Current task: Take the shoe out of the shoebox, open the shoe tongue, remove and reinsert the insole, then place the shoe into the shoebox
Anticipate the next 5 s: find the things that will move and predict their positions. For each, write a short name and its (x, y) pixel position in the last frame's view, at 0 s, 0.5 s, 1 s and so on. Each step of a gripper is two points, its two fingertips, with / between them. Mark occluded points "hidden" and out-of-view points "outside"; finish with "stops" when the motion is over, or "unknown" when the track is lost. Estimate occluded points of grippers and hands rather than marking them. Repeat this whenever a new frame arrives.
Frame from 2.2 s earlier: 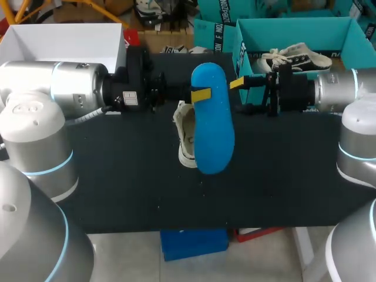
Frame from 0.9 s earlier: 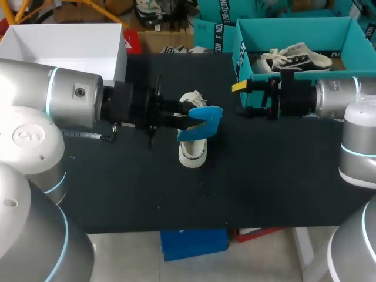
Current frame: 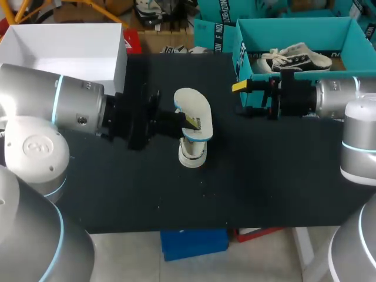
white and blue insole: (194, 114) (197, 114) (190, 150) (190, 152) (193, 147) (194, 137) (194, 129) stops
robot's left gripper: (200, 125)/(199, 127) (203, 126)/(202, 128) (196, 173)/(195, 174) (185, 196)/(185, 196) (196, 174)/(195, 174) (198, 154)/(197, 155) (199, 151)/(199, 152) stops
robot's right gripper: (232, 89)/(234, 109) (232, 89)/(234, 109) (232, 89)/(234, 109) (232, 89)/(234, 109) (232, 89)/(234, 109) (232, 89)/(234, 109) (232, 89)/(234, 109) (225, 92)/(227, 110) (213, 98)/(216, 114) (203, 104)/(206, 121) (200, 111)/(202, 119)

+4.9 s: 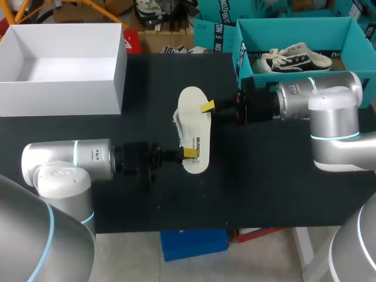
robot's left gripper: (199, 151)/(199, 152) (199, 152)/(199, 152) (199, 151)/(199, 152) (194, 145)/(190, 152) (189, 136)/(176, 152) (194, 122)/(177, 138) (207, 106)/(182, 120) (216, 106)/(185, 115) (222, 113)/(188, 118) (225, 115)/(190, 119) (221, 113)/(186, 116)

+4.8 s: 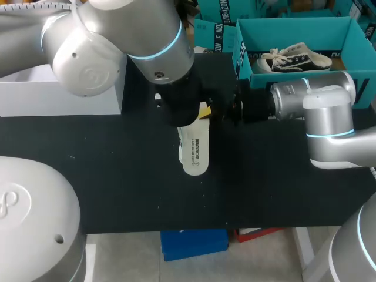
robot's left gripper: (222, 115)/(188, 118) (217, 104)/(184, 107) (214, 85)/(181, 88) (209, 72)/(177, 77) (209, 64)/(178, 69) (217, 71)/(186, 75) (221, 93)/(188, 97) (220, 117)/(186, 122) (215, 124)/(181, 131) (198, 116)/(170, 128) (188, 115)/(166, 130)

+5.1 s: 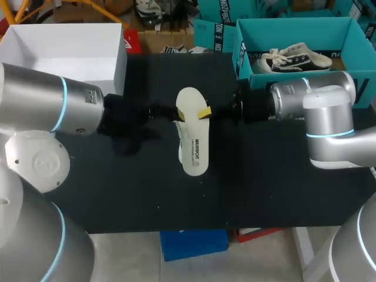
robot's left gripper: (186, 116)/(165, 131) (177, 116)/(163, 130) (178, 113)/(173, 127) (181, 112)/(176, 127) (179, 111)/(177, 130) (178, 109)/(180, 129) (184, 110)/(185, 125) (193, 109)/(194, 118) (192, 114)/(192, 121) (189, 118)/(189, 124) (191, 119)/(191, 120)

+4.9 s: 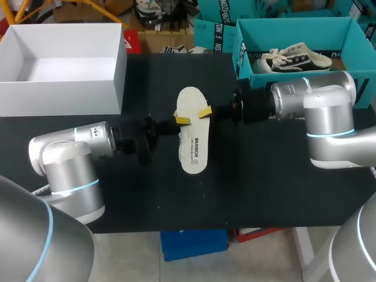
white and blue insole: (193, 129) (194, 132) (189, 140) (182, 145) (180, 147) (178, 149) (177, 151) (177, 151) (177, 153) (172, 156) (171, 157)
robot's left gripper: (191, 119)/(191, 120) (192, 121)/(192, 122) (186, 129)/(186, 130) (179, 134)/(179, 135) (177, 136)/(177, 138) (176, 139)/(176, 140) (175, 139)/(175, 140) (175, 140)/(175, 141) (175, 141)/(174, 142) (172, 144)/(171, 145) (171, 146)/(170, 147)
robot's right gripper: (198, 116)/(198, 117) (199, 113)/(201, 121) (207, 108)/(213, 127) (221, 106)/(232, 129) (228, 114)/(244, 139) (225, 118)/(245, 144) (237, 117)/(253, 144) (240, 125)/(253, 151) (240, 126)/(255, 152) (237, 125)/(253, 151) (233, 124)/(248, 150)

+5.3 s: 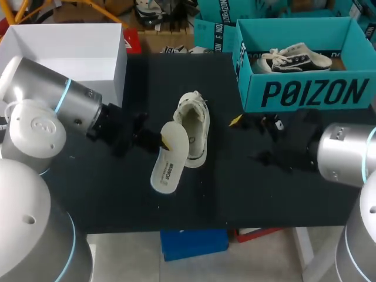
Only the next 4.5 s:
white and blue insole: (170, 157) (172, 156) (172, 156) (177, 154) (182, 154) (183, 152) (184, 150) (187, 150) stops
robot's left gripper: (171, 146)/(171, 147) (172, 145)/(172, 145) (173, 145)/(172, 146) (177, 144)/(176, 145) (183, 143)/(183, 144) (184, 142)/(183, 143) (185, 141)/(184, 141) (189, 141)/(188, 142) (188, 141)/(187, 142) (188, 138)/(187, 138)

